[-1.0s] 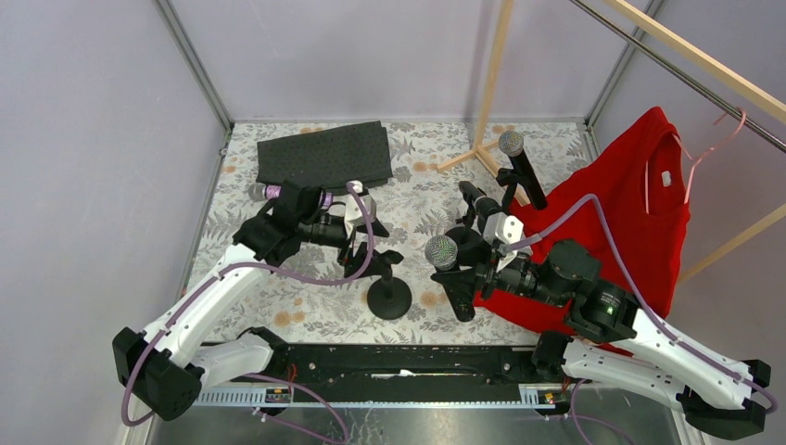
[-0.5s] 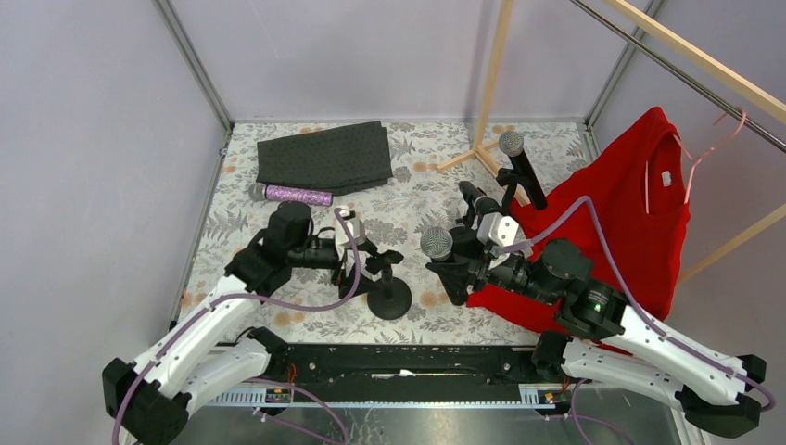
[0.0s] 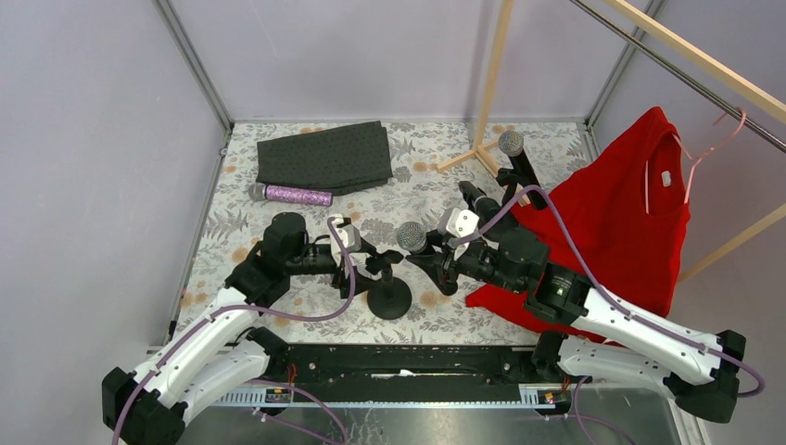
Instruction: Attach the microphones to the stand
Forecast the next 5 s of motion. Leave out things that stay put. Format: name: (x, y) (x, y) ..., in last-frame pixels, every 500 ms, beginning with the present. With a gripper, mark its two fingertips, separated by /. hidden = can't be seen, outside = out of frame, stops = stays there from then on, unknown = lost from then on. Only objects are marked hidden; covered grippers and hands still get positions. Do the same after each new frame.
black microphone with silver head: (429, 259) (425, 256) (422, 253) (418, 253) (408, 251) (401, 251) stops
robot's left gripper: (377, 251)/(382, 283) (380, 256)/(383, 276) (379, 250)/(384, 281) (383, 259)/(384, 271) (383, 260)/(385, 271) (383, 261)/(385, 272) (383, 252)/(387, 279) (386, 262)/(387, 272) (383, 248)/(389, 282) (374, 238)/(384, 276) (352, 238)/(369, 275)
robot's right gripper: (407, 254)/(415, 236) (402, 247)/(410, 229) (400, 251)/(408, 232) (397, 251)/(404, 232) (385, 249)/(391, 230) (376, 253)/(381, 234) (375, 256)/(378, 236) (374, 256)/(378, 237) (375, 257)/(379, 237) (377, 258)/(382, 236) (382, 269)/(390, 229)

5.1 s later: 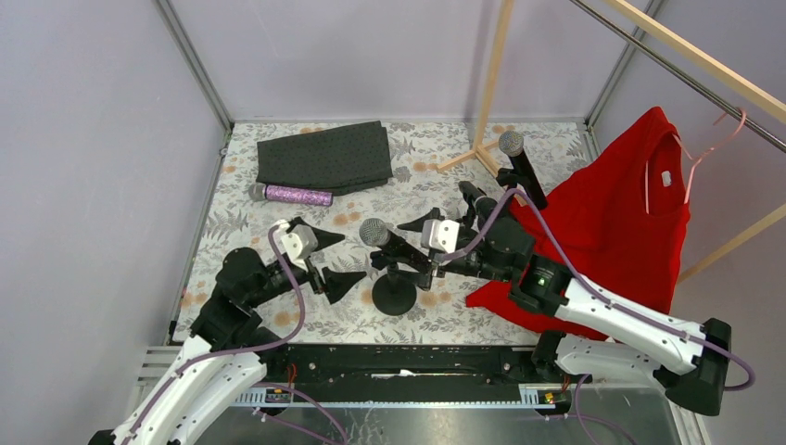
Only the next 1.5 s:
robot's left gripper: (346, 237)/(367, 270) (313, 229)/(344, 238) (280, 235)/(314, 232) (279, 236)/(313, 232)
robot's right gripper: (388, 268)/(397, 227) (426, 273)/(442, 232) (461, 283)/(485, 248) (483, 272)/(514, 247)

